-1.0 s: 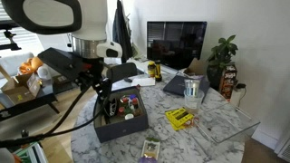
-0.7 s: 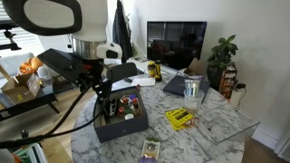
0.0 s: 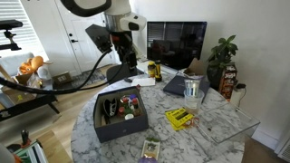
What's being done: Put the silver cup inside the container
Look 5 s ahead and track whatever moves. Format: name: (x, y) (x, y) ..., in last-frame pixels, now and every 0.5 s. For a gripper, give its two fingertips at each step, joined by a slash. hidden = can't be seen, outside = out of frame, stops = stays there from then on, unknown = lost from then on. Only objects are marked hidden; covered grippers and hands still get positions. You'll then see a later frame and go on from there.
gripper: (133, 72)/(124, 62) (175, 53)/(168, 44) (186, 52)/(179, 43) (183, 59)/(179, 54) (178, 66)/(178, 64) (177, 67)/(177, 65) (179, 79)/(180, 74) (184, 78)/(186, 72) (189, 80)/(191, 74) (192, 85)/(194, 80) (194, 83)/(194, 82)

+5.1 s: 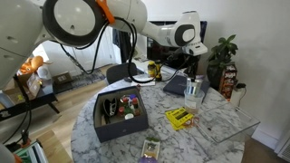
silver cup: (193, 88) (201, 92) (209, 95) (217, 99) (227, 105) (239, 117) (239, 118) (234, 118) (229, 115) (230, 120) (231, 125)
gripper: (194, 82)/(195, 81) (203, 64)/(203, 63) (215, 61)/(216, 59) (215, 96)/(217, 95) (226, 96)/(228, 94) (236, 112)/(238, 111) (235, 114)/(238, 112) (229, 113)/(232, 111) (224, 111)/(226, 110) (226, 116)/(228, 114) (230, 116)/(236, 113)

